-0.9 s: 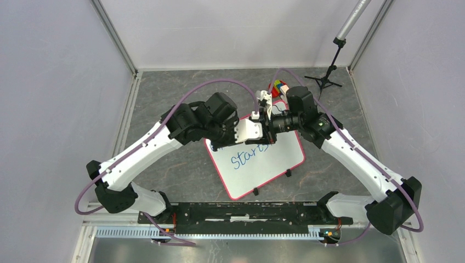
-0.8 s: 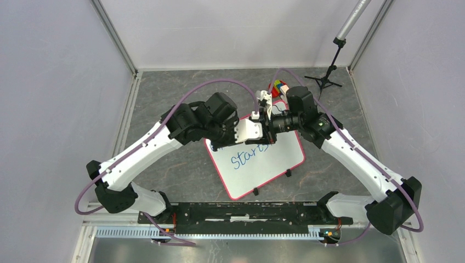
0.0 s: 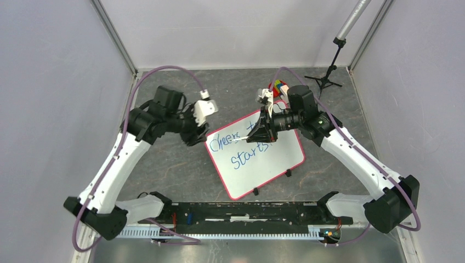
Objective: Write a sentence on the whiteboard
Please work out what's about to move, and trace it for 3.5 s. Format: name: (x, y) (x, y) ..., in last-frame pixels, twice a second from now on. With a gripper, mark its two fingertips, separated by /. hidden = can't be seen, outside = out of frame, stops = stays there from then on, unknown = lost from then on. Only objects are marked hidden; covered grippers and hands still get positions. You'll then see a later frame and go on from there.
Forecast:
white marker pen: (248, 137) (254, 130) (255, 128) (259, 126) (303, 113) (315, 134) hidden hidden
robot's left gripper: (203, 128)/(207, 139) (180, 164)/(182, 176) (189, 191)/(184, 202) (195, 205)/(188, 212) (216, 162)/(216, 172) (195, 124)/(202, 131) (181, 117)/(190, 121) (163, 104)/(177, 105)
robot's right gripper: (247, 139)/(247, 137) (254, 131)/(254, 130) (256, 129)/(257, 127) (259, 127)/(259, 126) (307, 111)/(308, 110) (310, 138)/(311, 138) (301, 146)/(308, 149) (312, 128)/(327, 128)

